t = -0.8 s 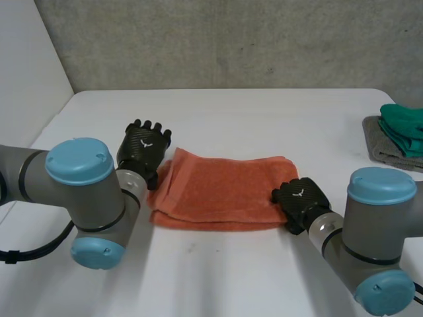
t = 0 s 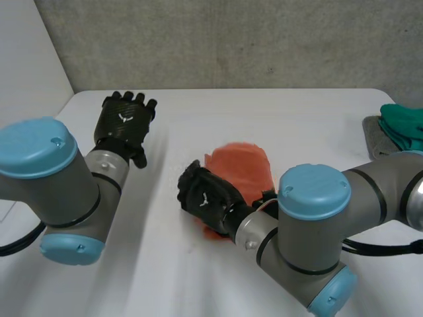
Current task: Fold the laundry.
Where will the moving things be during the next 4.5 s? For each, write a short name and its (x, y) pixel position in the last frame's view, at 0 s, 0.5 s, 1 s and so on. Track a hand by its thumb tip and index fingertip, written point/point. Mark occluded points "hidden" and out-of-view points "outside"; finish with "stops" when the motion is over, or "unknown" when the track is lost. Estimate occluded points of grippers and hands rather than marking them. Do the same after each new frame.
orange towel: (235, 191) (237, 195) (234, 195) (233, 195) (231, 195) (229, 192) (238, 175) (289, 150) (364, 126) (408, 111)
left robot hand: (141, 164)/(153, 103) (232, 172)/(251, 110) (212, 218)/(223, 166) (206, 213)/(223, 158) (202, 177)/(246, 111) (199, 179)/(244, 114) (198, 182)/(243, 116) (197, 185)/(242, 118) (195, 188)/(240, 121) (194, 190)/(239, 122)
right robot hand: (192, 210)/(181, 195) (290, 192)/(276, 135) (258, 209)/(244, 159) (263, 218)/(250, 166) (254, 238)/(233, 178) (245, 232)/(224, 179) (255, 200)/(240, 159) outside outside outside

